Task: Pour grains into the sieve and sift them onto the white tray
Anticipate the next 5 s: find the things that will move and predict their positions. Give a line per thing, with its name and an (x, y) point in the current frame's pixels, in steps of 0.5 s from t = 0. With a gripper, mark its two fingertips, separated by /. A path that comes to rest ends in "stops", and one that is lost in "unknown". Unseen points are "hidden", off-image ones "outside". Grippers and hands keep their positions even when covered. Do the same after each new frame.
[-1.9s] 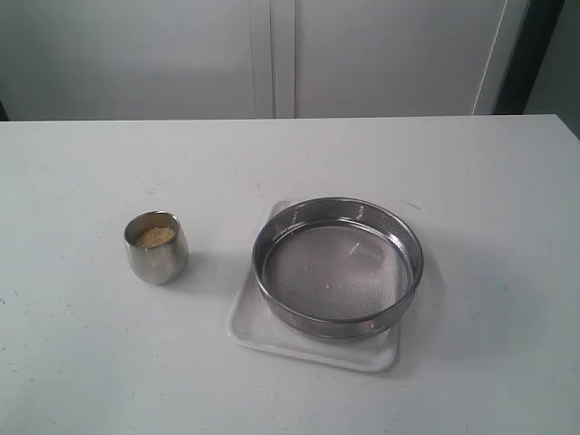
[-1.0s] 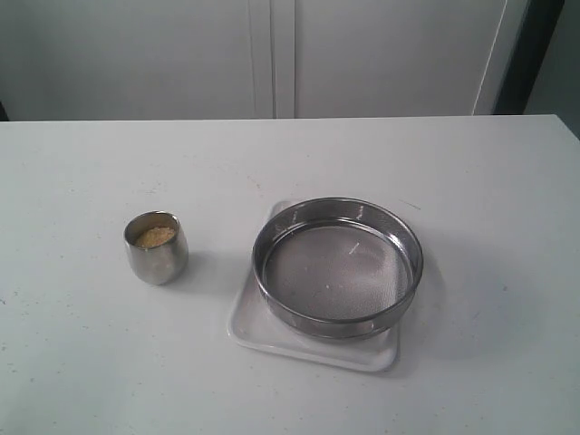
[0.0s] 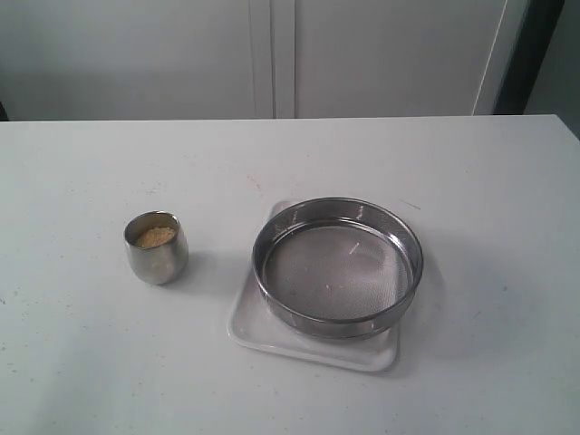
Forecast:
robot's left gripper: outside outside outside outside outside outside outside (94, 275)/(97, 276) (92, 255)/(135, 277) (89, 247)/(146, 277) (93, 248)/(148, 282)

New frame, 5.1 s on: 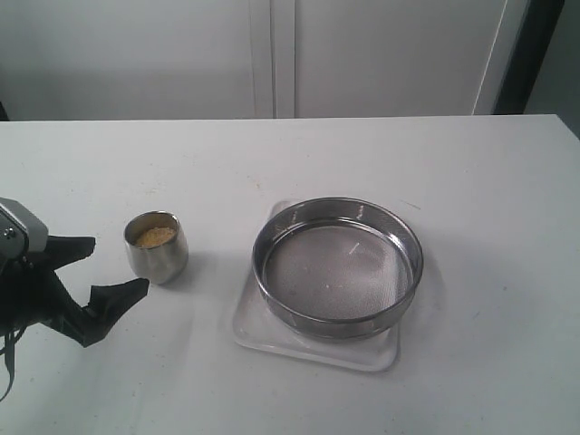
small steel cup: (156, 247) (156, 247) (156, 247) (156, 247) (156, 247) (156, 247) (156, 247) (156, 247) (156, 247) (155, 235) (153, 218)
yellow grains: (155, 239) (155, 239) (155, 239) (155, 239) (155, 239) (155, 239) (155, 239) (155, 239) (155, 239) (153, 228) (151, 212)
robot's left gripper: (93, 248)/(148, 282) (93, 248)/(148, 281) (98, 236)/(152, 268) (115, 249)/(164, 278) (149, 221)/(196, 253) (149, 212)/(196, 244) (152, 234)/(197, 263) (152, 237)/(198, 267) (153, 229)/(199, 256) (157, 231)/(194, 252) (157, 230)/(194, 252)

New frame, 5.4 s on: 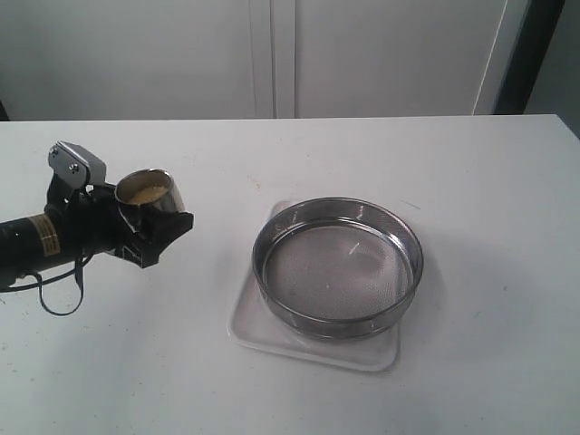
small steel cup: (151, 205) (132, 184) (123, 181) (142, 197) (180, 188) (201, 176) (233, 175) (267, 185) (281, 194) (291, 202) (298, 208)
yellow grains: (149, 198) (129, 179) (119, 175) (140, 191) (179, 183) (199, 171) (233, 171) (269, 181) hidden hidden hidden
robot's left gripper: (157, 197)/(195, 216) (141, 178)/(182, 197) (128, 170)/(173, 186) (149, 197)/(195, 215) (180, 185)/(229, 210) (193, 168)/(245, 198) (221, 165)/(269, 201) (255, 165)/(298, 209) (275, 180)/(306, 234) (294, 175)/(304, 238) (304, 182)/(301, 244)

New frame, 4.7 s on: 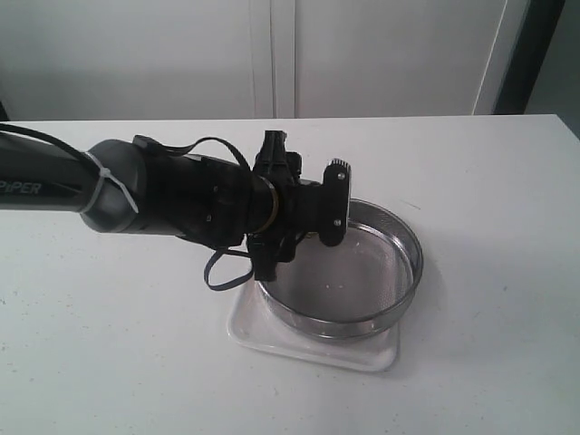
small steel cup: (295, 206) (299, 208) (299, 201) (299, 201) (291, 196) (293, 195) (307, 199) (320, 203) (322, 208) (322, 210) (320, 206)
robot's left gripper: (298, 178)/(302, 241) (307, 179)/(300, 241) (310, 170)/(295, 230) (311, 169)/(295, 229) (296, 160)/(281, 220) (310, 170)/(295, 230) (345, 191)/(329, 254) (331, 180)/(314, 241) (338, 172)/(311, 228) (340, 179)/(312, 233) (348, 179)/(309, 228)

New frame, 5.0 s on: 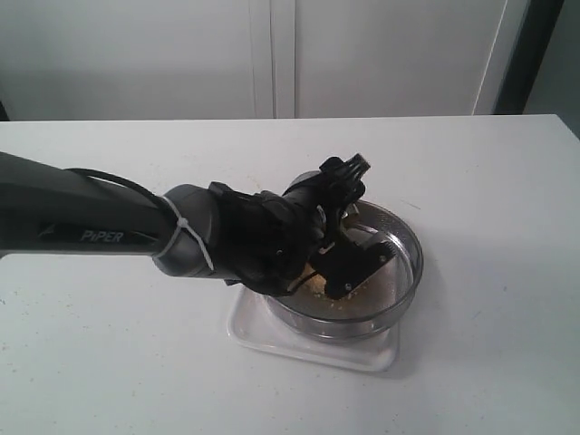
small steel cup: (320, 206) (315, 199) (310, 193) (303, 189) (305, 189) (303, 187) (318, 188) (317, 180) (286, 157) (246, 151) (207, 160)
robot's left gripper: (348, 179)/(309, 228) (337, 167)/(287, 207) (345, 170)/(289, 204) (340, 167)/(283, 200) (341, 166)/(282, 198) (338, 162)/(282, 198) (332, 150)/(311, 214) (310, 155)/(328, 223) (270, 139)/(315, 186) (223, 152)/(275, 183) (192, 158)/(244, 181)

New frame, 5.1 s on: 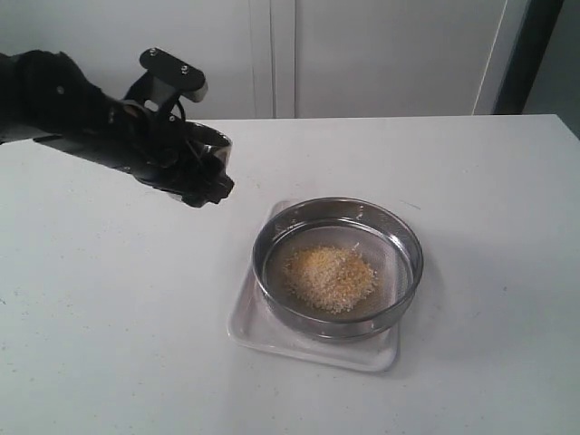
small steel cup: (199, 161) (132, 174) (93, 174) (78, 179) (68, 195) (77, 218) (90, 219) (102, 220) (111, 223) stops
robot's left gripper: (181, 159)/(234, 182) (100, 171)/(160, 186) (85, 175)/(147, 189) (37, 178)/(101, 184) (48, 196)/(107, 198) (64, 213)/(118, 218) (78, 214)/(129, 220) (94, 216)/(142, 226) (106, 219)/(152, 231) (105, 219)/(156, 234) (101, 216)/(158, 231)

